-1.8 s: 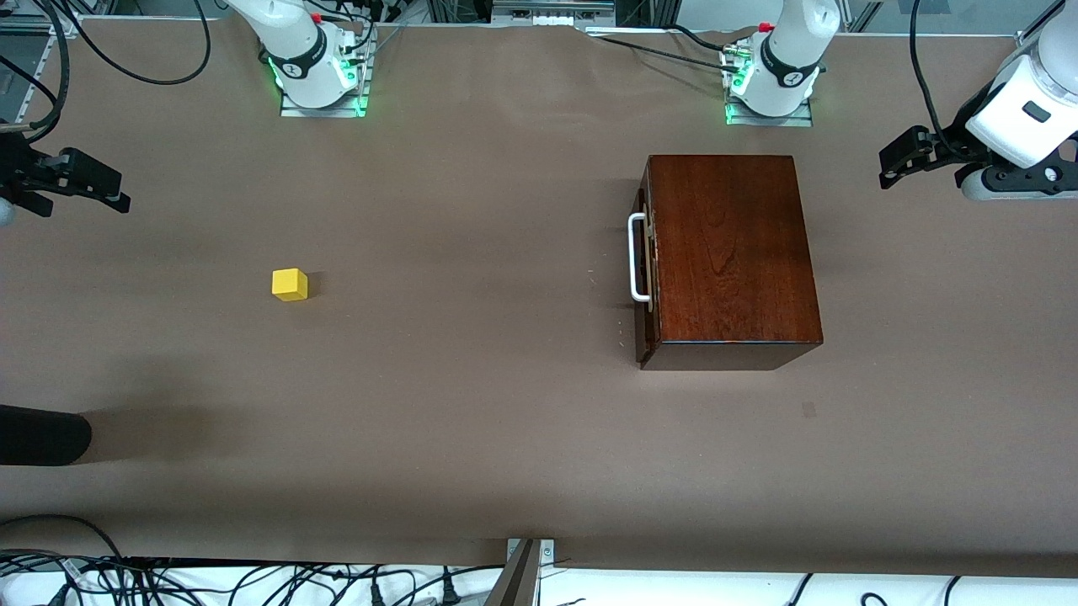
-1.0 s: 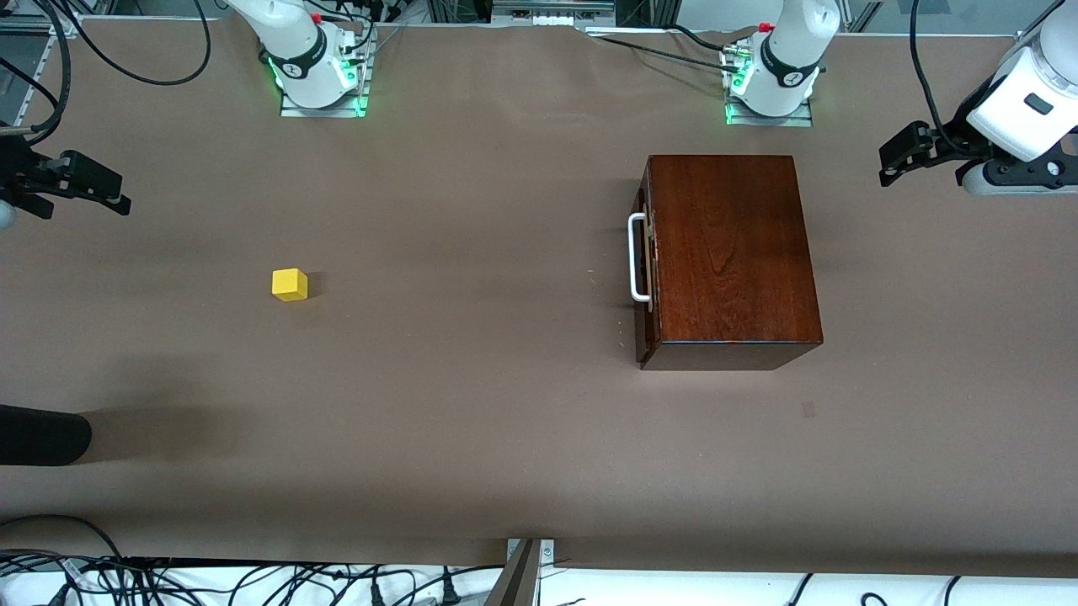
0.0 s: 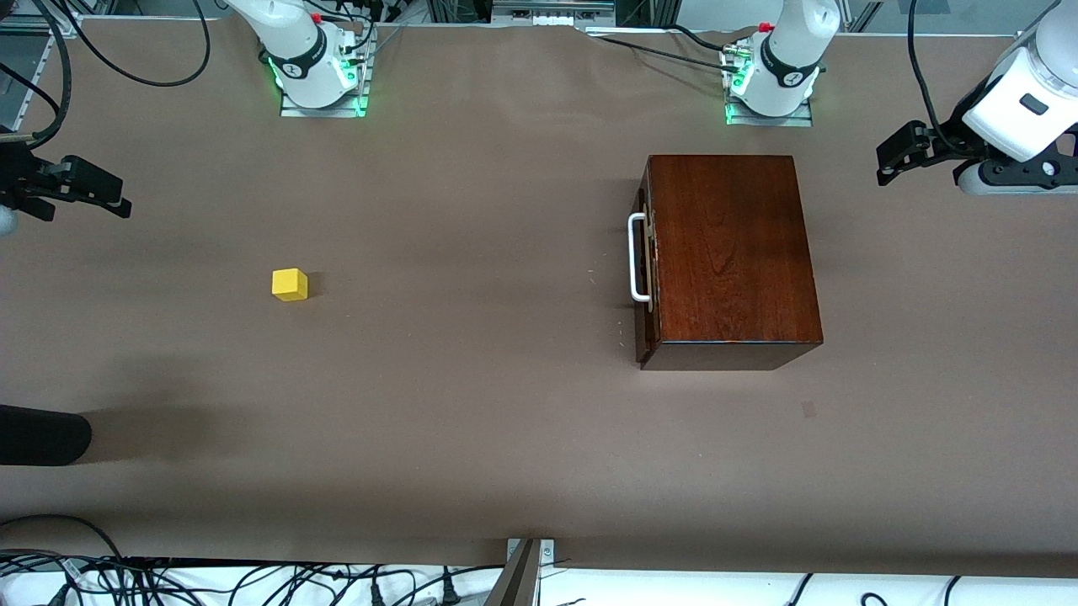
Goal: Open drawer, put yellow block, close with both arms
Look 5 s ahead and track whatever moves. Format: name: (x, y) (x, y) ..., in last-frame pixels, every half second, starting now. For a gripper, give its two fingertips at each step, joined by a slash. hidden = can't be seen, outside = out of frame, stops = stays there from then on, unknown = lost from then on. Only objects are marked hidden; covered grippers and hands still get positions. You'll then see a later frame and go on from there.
robot's left gripper: (882, 178)/(953, 177) (877, 181)/(948, 180) (866, 180)/(937, 180) (866, 177)/(937, 175) (860, 176)/(931, 173) (783, 173)/(852, 170) (691, 177)/(754, 171) (600, 194)/(655, 184) (571, 228)/(622, 220) (575, 250)/(624, 244) (585, 261)/(633, 256)
robot's right gripper: (56, 215)/(126, 212) (77, 227)/(144, 224) (109, 242)/(171, 239) (143, 257)/(200, 256) (189, 272)/(241, 271) (223, 277)/(270, 276) (252, 278)/(296, 276) (259, 282)/(302, 278) (265, 288)/(307, 283) (276, 289)/(300, 286) (274, 289)/(299, 286)

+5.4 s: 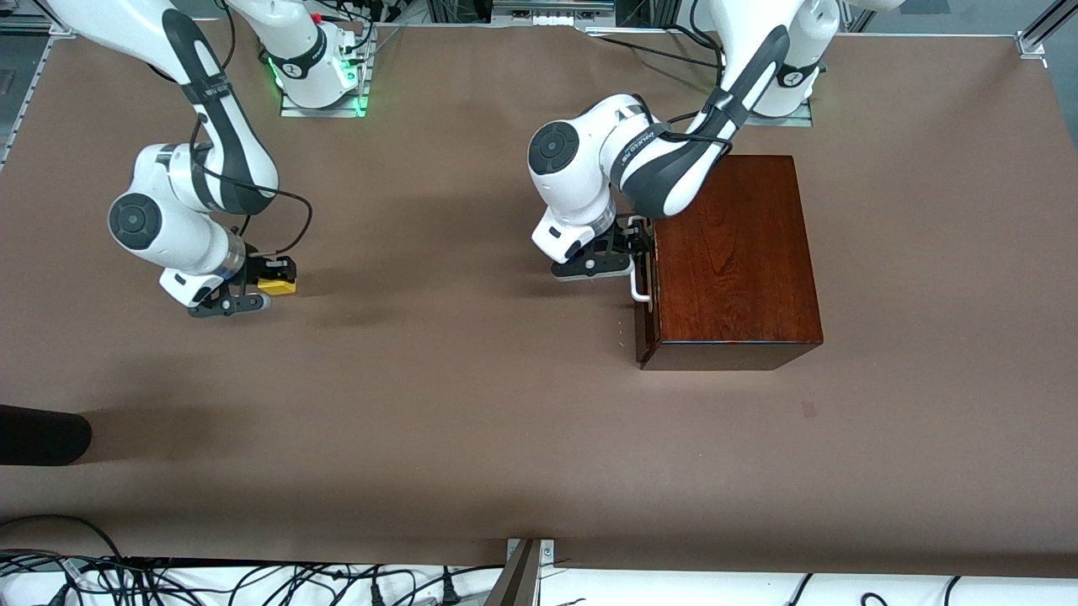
yellow block: (278, 278) (264, 271) (253, 269) (242, 272) (236, 271) (235, 267) (223, 264) (212, 267) stops
wooden drawer with white handle: (716, 258) (716, 258) (712, 258) (707, 258) (689, 258) (674, 258) (664, 258) (658, 258) (645, 258) (640, 258) (637, 258)
robot's left gripper: (587, 262)/(633, 257) (587, 262)/(634, 257) (582, 261)/(628, 257) (580, 261)/(626, 257) (562, 260)/(608, 256) (544, 260)/(589, 256) (534, 259)/(579, 255) (532, 260)/(576, 255) (519, 258)/(564, 253) (510, 256)/(555, 252) (509, 248)/(554, 243)
robot's right gripper: (263, 282)/(288, 279) (250, 274)/(276, 271) (238, 272)/(265, 269) (226, 277)/(254, 274) (219, 274)/(247, 271) (219, 269)/(248, 268) (212, 264)/(241, 262) (196, 270)/(226, 270) stops

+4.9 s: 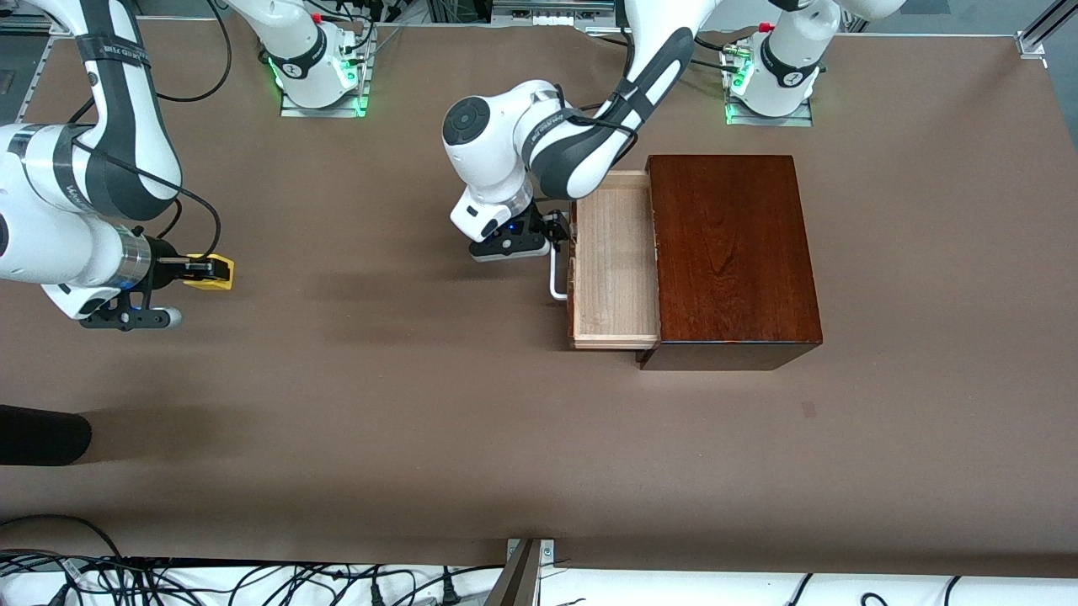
yellow block: (209, 271) (201, 271) (220, 265) (299, 250) (416, 231) (507, 226) (570, 228) (602, 232) (621, 237) (619, 243) (616, 246)
robot's left gripper: (510, 252)/(555, 247) (518, 233)/(565, 225) (572, 207)/(630, 197) (693, 204)/(760, 197) (822, 183)/(894, 182) (887, 183)/(957, 183) (893, 181)/(962, 181) (895, 184)/(964, 184) (902, 201)/(970, 200) (913, 205)/(981, 202) (917, 206)/(986, 203)
robot's right gripper: (195, 274)/(224, 275) (187, 275)/(218, 276) (198, 269)/(230, 270) (276, 252)/(308, 261) (398, 223)/(425, 242) (498, 209)/(518, 233) (567, 216)/(580, 242) (603, 221)/(610, 248) (618, 223)/(625, 248) (613, 231)/(619, 256) (610, 233)/(616, 261)

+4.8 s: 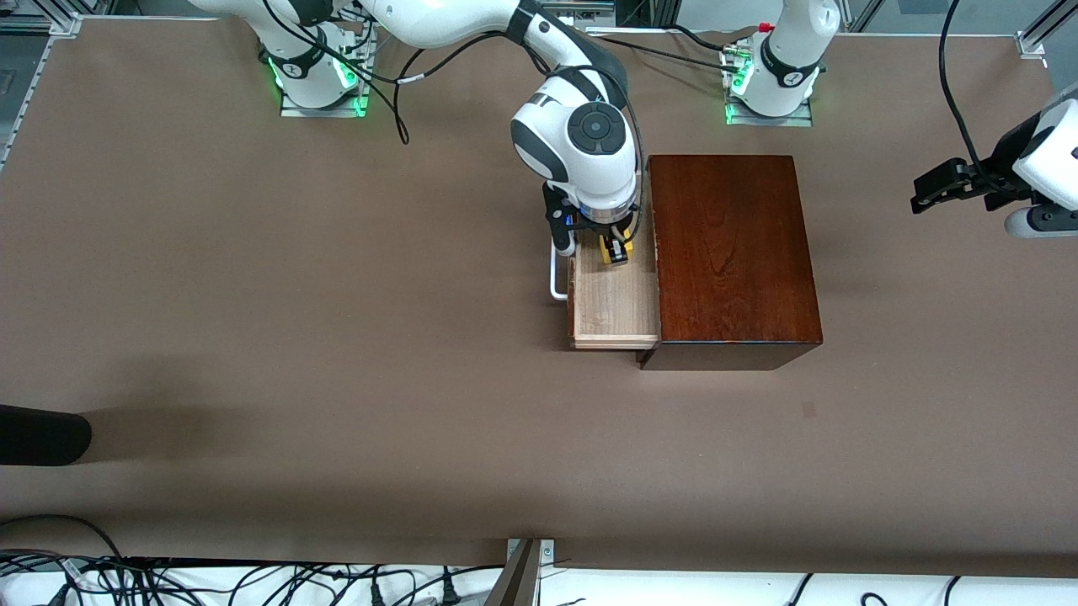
robot's left gripper: (916, 206)/(985, 203) (917, 206)/(986, 203) (916, 208)/(984, 205) (912, 209)/(980, 207) (909, 211)/(980, 210) (807, 200)/(875, 194) (669, 181)/(727, 158) (568, 185)/(612, 151) (532, 228)/(564, 190) (535, 253)/(564, 214) (526, 245)/(547, 217)
robot's right gripper: (611, 234)/(617, 259) (608, 225)/(616, 266) (606, 226)/(614, 270) (586, 190)/(599, 238) (483, 186)/(516, 232) (327, 230)/(375, 267) (187, 237)/(247, 259) (99, 240)/(165, 246) (127, 253)/(187, 244) (136, 257)/(195, 246) (148, 248)/(208, 240)

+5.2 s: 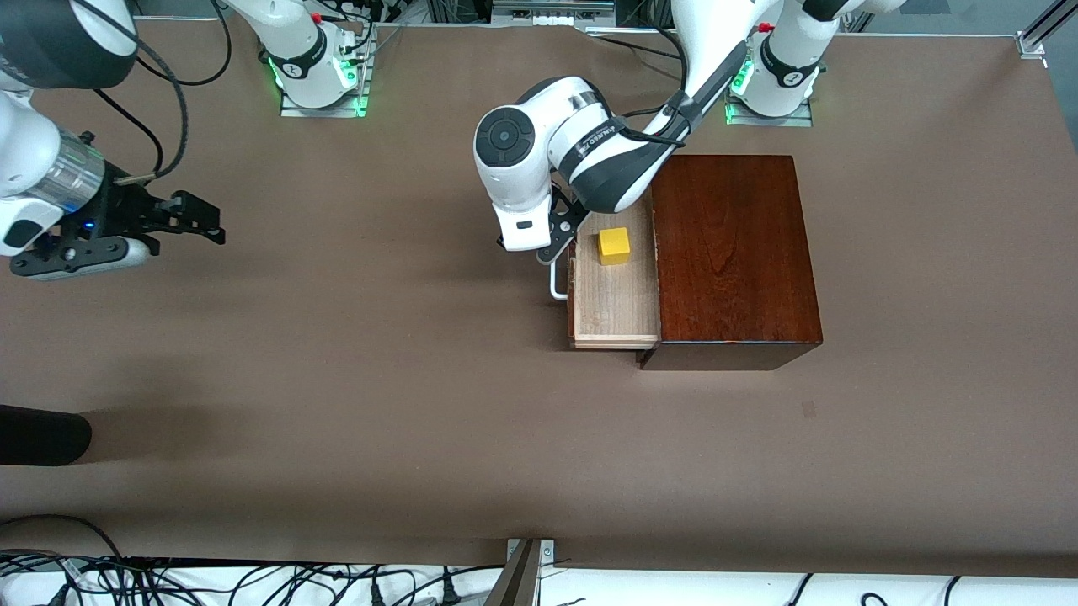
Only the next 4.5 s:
yellow block: (615, 246) (615, 246) (616, 246) (641, 247) hidden hidden hidden hidden hidden hidden
wooden drawer with white handle: (637, 258) (637, 258) (639, 258) (667, 258) (696, 258) (708, 258) stops
robot's left gripper: (526, 240)/(538, 224) (542, 253)/(543, 253) (543, 254)/(543, 253) (565, 255)/(566, 255) (619, 253)/(619, 253) (632, 253)/(632, 253) (641, 254)/(641, 253) (615, 227)/(622, 220) (669, 229)/(708, 201) (783, 208)/(844, 188)
robot's right gripper: (159, 249)/(220, 239) (157, 248)/(217, 239) (151, 247)/(211, 240) (151, 232)/(211, 224) (148, 226)/(208, 218) (139, 226)/(200, 219) (142, 227)/(203, 219) (144, 229)/(204, 220) (143, 229)/(203, 221) (125, 228)/(190, 221)

